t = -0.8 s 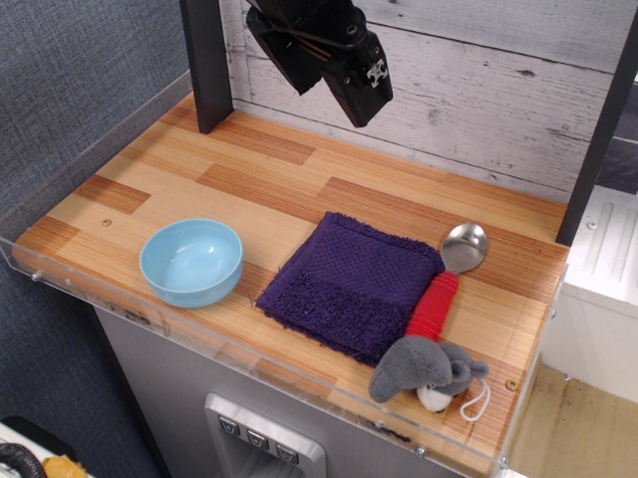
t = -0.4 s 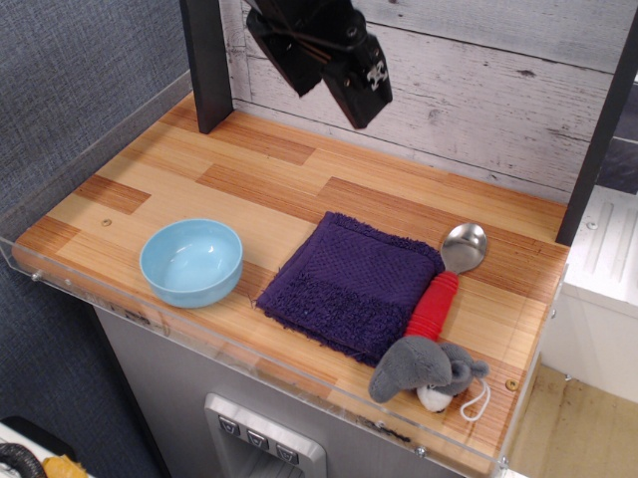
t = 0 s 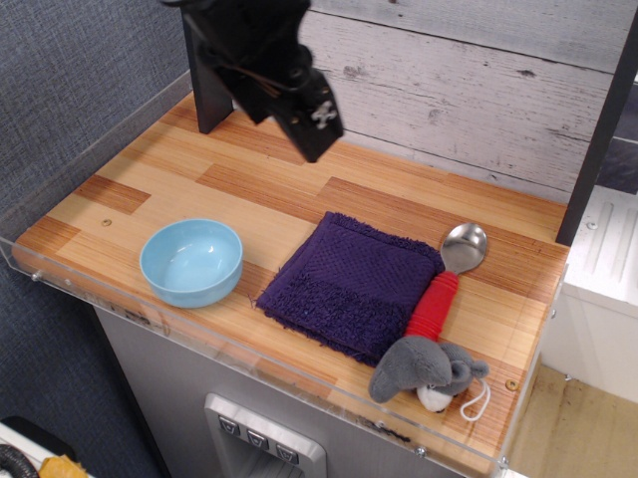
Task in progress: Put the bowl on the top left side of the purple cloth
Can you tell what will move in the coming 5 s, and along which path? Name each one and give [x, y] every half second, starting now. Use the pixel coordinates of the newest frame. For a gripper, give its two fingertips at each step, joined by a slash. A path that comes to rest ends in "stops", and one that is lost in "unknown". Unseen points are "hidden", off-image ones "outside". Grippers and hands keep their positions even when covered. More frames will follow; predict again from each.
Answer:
light blue bowl: [191, 263] [191, 263] [191, 263] [191, 263] [191, 263] [191, 263] [187, 245] [175, 199] [163, 153] [195, 107] [283, 98]
black robot gripper: [256, 122]/[311, 161] [210, 172]/[261, 213] [164, 222]/[211, 265] [153, 251]/[194, 290] [166, 265]/[197, 298] [179, 280]/[201, 305] [183, 268]/[199, 288] [175, 217]/[190, 233] [167, 165]/[180, 177] [203, 108]/[215, 118] [294, 94]/[305, 104]

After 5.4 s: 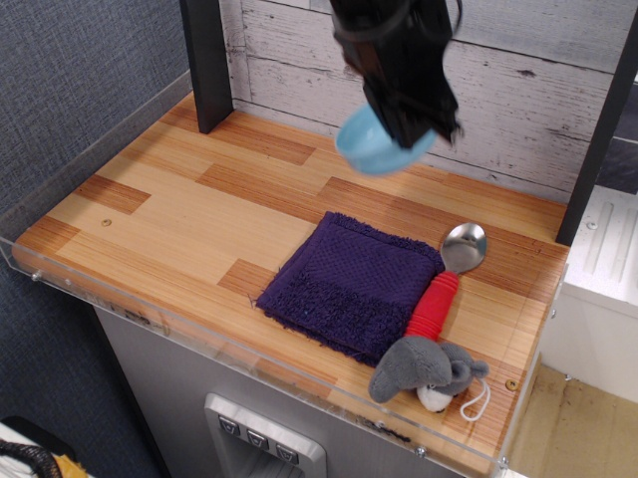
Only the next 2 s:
light blue bowl: [386, 136] [380, 191] [377, 196] [374, 200] [372, 203]
purple cloth: [350, 286] [349, 287] [346, 295] [342, 303] [340, 308]
black robot gripper: [396, 137]/[407, 148] [389, 197]/[403, 210] [378, 207]/[405, 231] [368, 216]/[407, 252] [364, 191]/[414, 230]

